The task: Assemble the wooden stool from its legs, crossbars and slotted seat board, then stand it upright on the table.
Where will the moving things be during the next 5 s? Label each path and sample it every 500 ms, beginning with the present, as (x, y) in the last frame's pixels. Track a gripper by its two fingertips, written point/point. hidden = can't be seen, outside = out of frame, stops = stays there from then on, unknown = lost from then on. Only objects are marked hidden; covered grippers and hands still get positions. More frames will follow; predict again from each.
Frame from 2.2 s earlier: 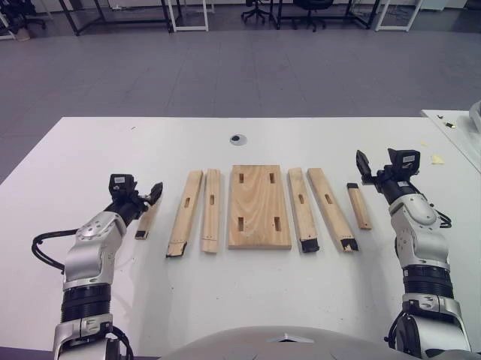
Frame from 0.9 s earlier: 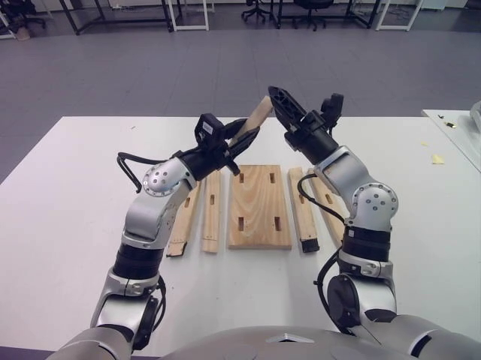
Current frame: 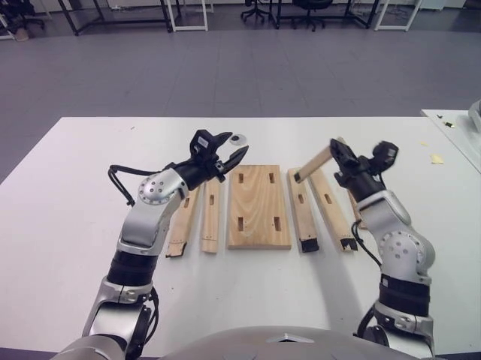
short wooden crossbar: (320, 160) (316, 168) (312, 177) (309, 184) (312, 184) (315, 185) (313, 187) (314, 186) (311, 157) (297, 141) (278, 147)
wooden leg with black tip: (302, 209) (303, 209) (305, 209) (306, 209) (307, 210) (309, 210) (309, 210) (309, 210) (301, 177) (281, 157) (257, 160)
left gripper: (232, 133)/(249, 146) (221, 130)/(239, 141) (210, 128)/(229, 137) (201, 126)/(222, 134) (201, 126)/(221, 134) (201, 127)/(221, 134) (201, 127)/(221, 134) (202, 128)/(222, 134) (237, 135)/(248, 136) (251, 131)/(256, 128) (232, 123)/(240, 119)
right gripper: (331, 139)/(340, 142) (322, 149)/(332, 152) (313, 160)/(324, 161) (305, 171)/(318, 171) (304, 186)/(318, 184) (304, 201)/(317, 197) (298, 208)/(317, 200) (299, 213)/(318, 205) (294, 189)/(312, 180) (278, 173)/(296, 161) (265, 180)/(283, 164)

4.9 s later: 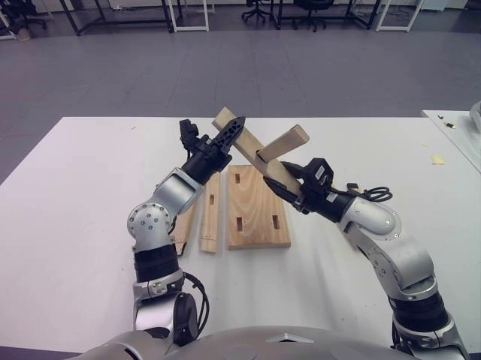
short wooden crossbar: (283, 144) (261, 161) (240, 177) (243, 184) (252, 187) (261, 191) stops
wooden leg with black tip: (262, 157) (235, 170) (207, 183) (207, 184) (215, 183) (222, 182) stops
plain wooden leg: (211, 211) (211, 211) (211, 211) (211, 211) (211, 211) (211, 211) (211, 211) (211, 211) (209, 204) (203, 148) (215, 63)
left gripper: (238, 120)/(245, 116) (208, 137)/(220, 132) (178, 155)/(196, 148) (182, 159)/(201, 152) (195, 159)/(213, 152) (207, 160)/(225, 153) (203, 182)/(225, 178) (195, 210)/(221, 209) (193, 222)/(219, 222) (181, 162)/(207, 161) (184, 73)/(211, 81)
right gripper: (263, 177)/(281, 161) (271, 191)/(292, 174) (279, 204)/(303, 186) (283, 200)/(309, 182) (287, 192)/(314, 175) (291, 184)/(319, 167) (300, 185)/(329, 170) (310, 188)/(340, 176) (315, 188)/(345, 177) (320, 147)/(346, 141) (300, 22)/(307, 24)

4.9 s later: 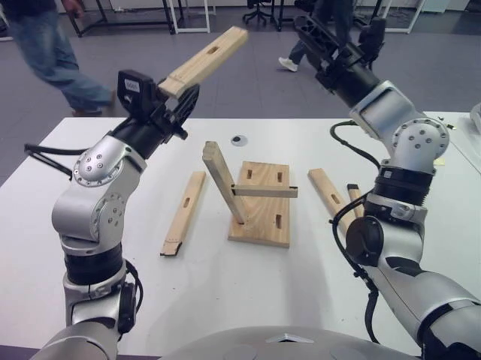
plain wooden leg: (204, 62) (244, 73) (221, 81) (233, 13) (250, 20) (266, 26) (266, 46) (267, 65) (267, 67) (252, 44) (262, 49)
left gripper: (170, 77)/(198, 84) (224, 60)/(248, 72) (216, 48)/(237, 58) (222, 0)/(243, 0) (233, 0)/(255, 0) (225, 7)/(259, 7) (241, 43)/(263, 45) (258, 78)/(267, 82) (260, 84)/(267, 87) (247, 61)/(254, 64) (256, 67)/(263, 70)
right gripper: (295, 19)/(301, 31) (306, 40)/(318, 15) (269, 75)/(284, 73) (224, 63)/(253, 58) (235, 51)/(262, 50) (253, 56)/(274, 57) (260, 46)/(278, 53) (268, 36)/(281, 49) (267, 30)/(282, 46) (315, 10)/(351, 9) (322, 35)/(343, 29)

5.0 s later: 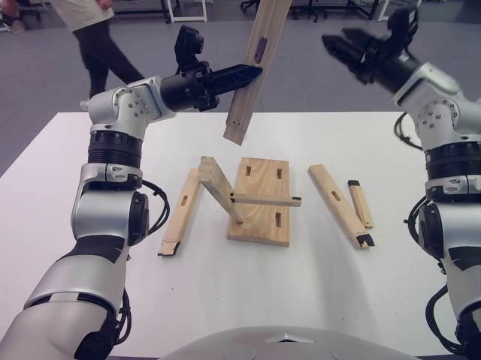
slotted wooden seat board: (261, 204) (261, 204) (261, 204) (261, 204) (261, 204) (261, 204) (263, 204) (274, 204) (286, 205) stops
short wooden crossbar: (265, 200) (265, 200) (265, 200) (265, 200) (265, 200) (265, 200) (269, 200) (287, 201) (306, 202) (309, 199) (308, 196)
wooden leg with black tip: (223, 190) (223, 190) (223, 190) (223, 190) (223, 190) (223, 190) (227, 190) (246, 193) (265, 197) (268, 196) (268, 194)
plain wooden leg: (262, 49) (273, 83) (279, 87) (281, 99) (285, 103) (311, 147) (337, 191) (341, 189) (346, 186) stops
left gripper: (256, 67)/(263, 70) (262, 100)/(269, 107) (264, 106)/(272, 113) (266, 117)/(274, 125) (264, 111)/(271, 121) (232, 152)/(243, 163) (203, 192)/(217, 204) (209, 181)/(224, 191) (214, 170)/(232, 179) (233, 152)/(252, 166) (255, 134)/(274, 152)
right gripper: (322, 35)/(343, 29) (301, 52)/(317, 44) (301, 68)/(309, 54) (289, 59)/(290, 61) (296, 61)/(300, 70) (328, 111)/(336, 119) (358, 159)/(368, 166) (354, 157)/(368, 163) (350, 156)/(369, 160) (349, 154)/(369, 158) (348, 152)/(368, 157)

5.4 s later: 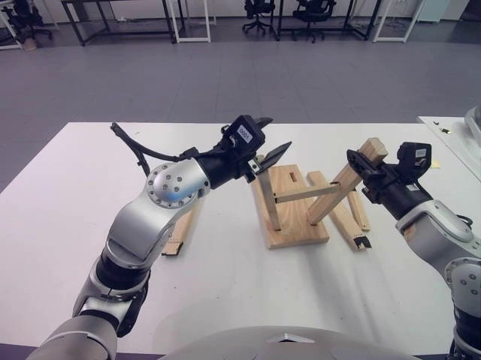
slotted wooden seat board: (288, 206) (288, 206) (286, 206) (283, 200) (283, 200) (283, 201) (276, 193) (265, 192) (252, 194) (243, 188) (258, 205)
short wooden crossbar: (307, 193) (307, 193) (304, 194) (295, 190) (296, 190) (294, 190) (286, 181) (269, 179) (242, 180) (224, 167) (230, 178)
wooden leg with black tip: (268, 192) (267, 192) (266, 192) (257, 182) (257, 182) (256, 183) (250, 172) (234, 167) (211, 162) (200, 146) (218, 152)
plain wooden leg: (346, 182) (344, 184) (341, 183) (336, 182) (337, 183) (335, 182) (325, 175) (307, 177) (276, 182) (248, 175) (241, 195)
left gripper: (273, 119)/(292, 142) (272, 119)/(292, 141) (277, 140)/(295, 161) (272, 65)/(301, 85) (178, 27)/(208, 29) (251, 109)/(272, 118) (227, 117)/(250, 120) (188, 124)/(212, 126) (165, 142)/(187, 151) (203, 182)/(218, 195) (215, 192)/(225, 210)
right gripper: (347, 150)/(368, 156) (344, 154)/(366, 158) (328, 176)/(353, 172) (316, 176)/(345, 169) (398, 31)/(431, 18) (321, 110)/(341, 102) (337, 121)/(363, 113) (324, 134)/(349, 122) (285, 149)/(301, 132) (271, 163)/(282, 150) (280, 173)/(287, 158)

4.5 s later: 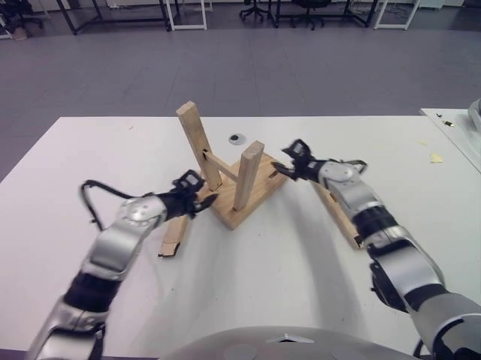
slotted wooden seat board: (243, 188) (258, 205) (268, 216) (263, 224) (261, 228) (263, 227) (264, 225) (269, 226) (277, 227) stops
short wooden crossbar: (224, 167) (230, 178) (234, 184) (234, 177) (237, 171) (257, 165) (274, 161) (276, 162) stops
wooden leg with black tip: (200, 146) (218, 152) (231, 155) (248, 153) (262, 151) (287, 156) (308, 160) (310, 159) stops
plain wooden leg: (248, 175) (241, 195) (234, 207) (216, 192) (208, 179) (226, 165) (243, 152) (245, 154) (247, 157) stops
short wooden crossbar: hidden hidden (359, 206) (359, 206) (359, 206) (359, 206) (359, 206) (362, 203) (330, 126) (266, 18) (229, 18)
left gripper: (203, 182)/(218, 195) (215, 192)/(225, 210) (222, 206)/(229, 226) (215, 177)/(223, 195) (209, 181)/(216, 199) (213, 191)/(219, 211) (221, 196)/(227, 216) (228, 211)/(234, 232) (225, 122)/(244, 135) (211, 0)/(240, 0) (175, 0)/(197, 0)
right gripper: (271, 163)/(282, 150) (280, 173)/(287, 158) (281, 182)/(286, 166) (291, 205)/(291, 188) (295, 216)/(293, 198) (319, 194)/(328, 181) (348, 186)/(368, 180) (354, 202)/(371, 200) (322, 132)/(340, 120) (257, 32)/(278, 5) (248, 46)/(274, 10)

